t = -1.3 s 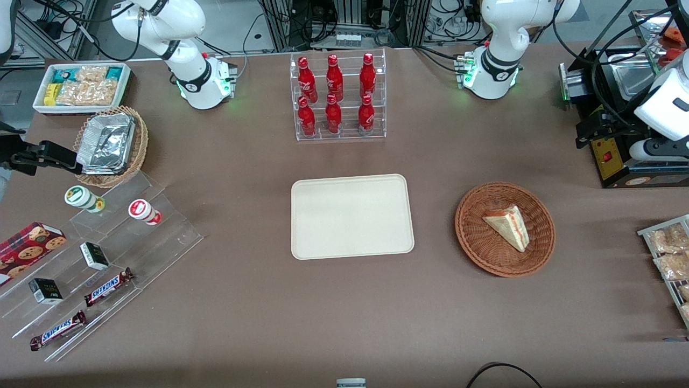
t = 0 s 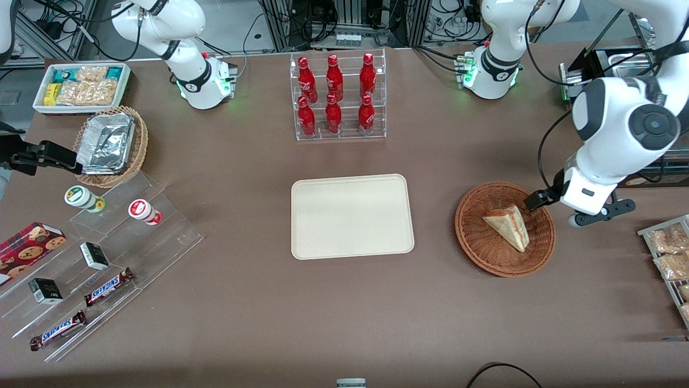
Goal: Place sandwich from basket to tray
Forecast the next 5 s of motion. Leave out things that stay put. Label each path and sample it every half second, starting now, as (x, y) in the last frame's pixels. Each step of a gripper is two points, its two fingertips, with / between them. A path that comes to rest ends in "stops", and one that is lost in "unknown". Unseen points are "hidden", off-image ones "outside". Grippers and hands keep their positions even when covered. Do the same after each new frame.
triangular sandwich: (508, 226) (508, 226) (508, 226) (511, 226) (515, 225) (518, 224) (476, 207) (410, 202) (371, 205) (357, 211) (352, 211)
gripper: (530, 209)/(563, 198) (509, 217)/(533, 200) (503, 218)/(524, 201) (499, 224)/(519, 208) (500, 226)/(512, 216) (513, 216)/(519, 212) (479, 192)/(485, 190) (402, 180)/(409, 180) (364, 188)/(369, 188) (353, 198)/(358, 197) (350, 200)/(355, 200)

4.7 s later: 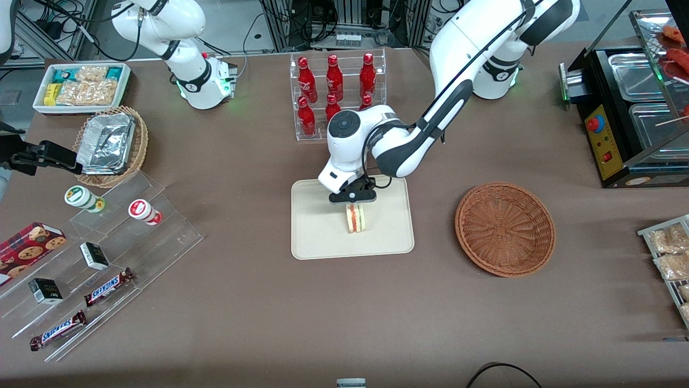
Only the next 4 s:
gripper: (351, 199)/(356, 198) (349, 200)/(355, 200) (337, 202)/(362, 199) (356, 195)/(387, 184) (420, 178)/(456, 166) (507, 164)/(548, 156) (544, 154)/(587, 149) (571, 143)/(615, 139) (567, 149)/(609, 145)

